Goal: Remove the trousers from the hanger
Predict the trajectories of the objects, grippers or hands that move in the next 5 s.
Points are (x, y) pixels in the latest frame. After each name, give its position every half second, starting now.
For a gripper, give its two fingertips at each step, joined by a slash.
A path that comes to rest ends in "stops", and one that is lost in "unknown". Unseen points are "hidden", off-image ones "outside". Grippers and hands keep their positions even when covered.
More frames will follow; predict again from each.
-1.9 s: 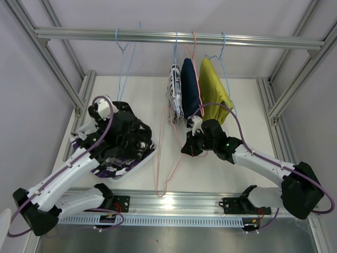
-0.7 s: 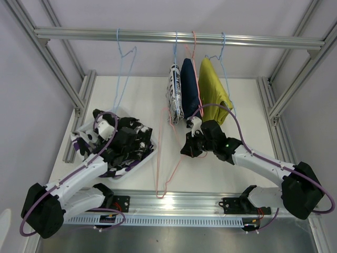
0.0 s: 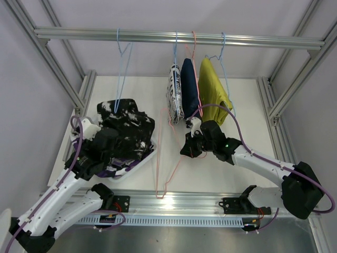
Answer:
pink wire hanger: (170, 153) (170, 153) (169, 152) (169, 152) (168, 152) (168, 153) (168, 153) (168, 161) (166, 171) (162, 179) (152, 168)
left gripper: (114, 133)/(124, 140) (116, 136)/(126, 144) (133, 142)/(150, 155) (151, 149)/(175, 166) (161, 156)/(181, 171) (164, 164)/(175, 172) (164, 166)/(169, 169) (164, 170)/(167, 173) (159, 175)/(162, 177) (154, 178)/(158, 180) (150, 169)/(153, 171)
right gripper: (180, 152)/(182, 154) (180, 152)/(182, 154) (179, 152)/(181, 154) (178, 151)/(180, 153) (177, 151)/(179, 153) (177, 152)/(179, 154) (177, 153)/(181, 155) (175, 152)/(187, 155) (179, 148)/(193, 153) (185, 144)/(199, 151) (190, 143)/(204, 152)

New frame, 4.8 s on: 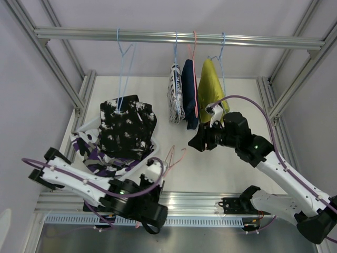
pink wire hanger: (159, 182) (138, 138) (116, 97) (124, 82) (109, 85) (101, 98) (107, 96) (114, 82) (109, 76) (104, 69) (104, 70)
left gripper: (155, 179)/(158, 181) (141, 148)/(143, 150) (124, 107)/(125, 110) (137, 93)/(138, 95) (121, 95)/(122, 97) (112, 105)/(112, 108) (116, 101)/(116, 104) (122, 86)/(123, 89) (117, 78)/(118, 81) (112, 71)/(113, 73) (113, 72)/(113, 75)

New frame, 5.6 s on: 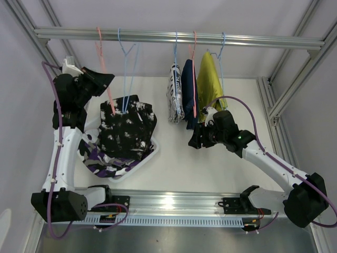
pink wire hanger: (104, 71) (106, 71) (108, 71) (109, 71) (110, 70) (111, 69) (112, 69) (112, 69) (112, 68) (111, 63) (111, 58)
left gripper: (114, 74)/(114, 77) (119, 78)/(115, 85) (123, 81)/(117, 92) (124, 80)/(118, 93) (122, 77)/(118, 93) (119, 77)/(118, 92) (115, 77)/(117, 90) (116, 76)/(121, 89) (119, 75)/(125, 87) (117, 75)/(124, 84) (116, 74)/(122, 81)

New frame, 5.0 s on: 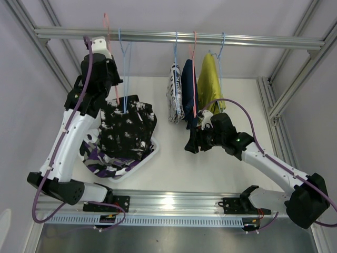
pink wire hanger: (111, 58) (122, 61) (122, 67) stops
left gripper: (116, 74)/(122, 81) (124, 76)/(130, 83) (124, 77)/(130, 87) (122, 79)/(129, 91) (117, 82)/(128, 95) (112, 85)/(127, 95) (114, 86)/(129, 95) (116, 86)/(132, 96) stops
right gripper: (185, 149)/(195, 153) (185, 149)/(195, 154) (184, 150)/(195, 155) (184, 148)/(194, 153) (183, 144)/(194, 150) (184, 132)/(195, 140) (176, 117)/(186, 126) (168, 103)/(178, 112) (170, 88)/(178, 95) (165, 85)/(178, 91) (166, 84)/(174, 89)

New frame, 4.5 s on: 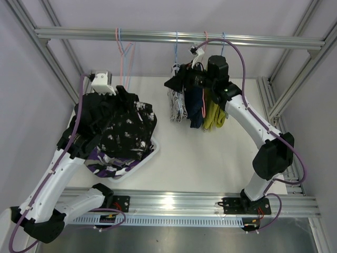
newspaper-print trousers: (177, 94) (175, 98) (173, 99) (170, 100) (174, 106) (176, 102) (179, 115) (181, 127) (180, 130) (180, 134) (179, 134)
light blue wire hanger: (177, 73) (175, 74) (173, 74) (170, 73) (165, 72) (167, 69) (171, 79) (175, 89) (176, 96) (178, 103) (178, 106)
left gripper: (119, 86)/(134, 96) (119, 85)/(134, 95) (117, 85)/(132, 95) (116, 86)/(132, 95) (116, 86)/(132, 95) (116, 86)/(132, 95) (124, 90)/(140, 100) (133, 97)/(148, 107) (144, 122)/(157, 127) (156, 146)/(166, 147) (165, 149)/(175, 148)
right gripper: (164, 84)/(178, 91) (166, 83)/(174, 89) (165, 83)/(169, 86) (165, 81)/(167, 84) (168, 71)/(170, 74) (168, 70)/(171, 73) (172, 78)/(174, 81) (176, 87)/(178, 89) (178, 94)/(180, 96) (179, 102)/(182, 104) (178, 104)/(180, 106)

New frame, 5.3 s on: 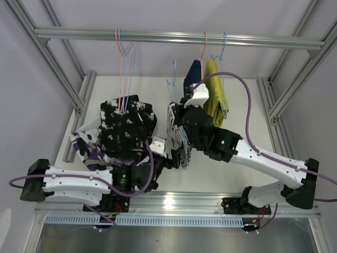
newspaper-print trousers: (179, 135) (179, 137) (181, 138) (184, 140) (180, 139) (176, 137) (172, 135) (167, 135) (159, 134) (149, 130) (131, 129)
light blue wire hanger: (177, 107) (177, 112) (180, 117) (182, 121) (182, 122) (183, 124) (182, 126) (179, 129) (177, 131) (178, 134) (178, 136)
left gripper: (172, 150)/(182, 148) (175, 147)/(183, 150) (175, 140)/(184, 146) (171, 139)/(182, 145) (172, 136)/(181, 140) (174, 132)/(179, 134) (171, 132)/(175, 133) (161, 130)/(164, 133) (147, 128)/(150, 131) (132, 126)/(135, 130) (111, 126)/(113, 130)
right gripper: (176, 106)/(179, 108) (175, 110)/(177, 112) (178, 114)/(180, 116) (179, 120)/(181, 122) (180, 121)/(182, 123) (182, 123)/(184, 125) (183, 125)/(185, 127) (182, 129)/(183, 131) (179, 132)/(181, 135) (179, 135)/(181, 138) (181, 137)/(182, 140)

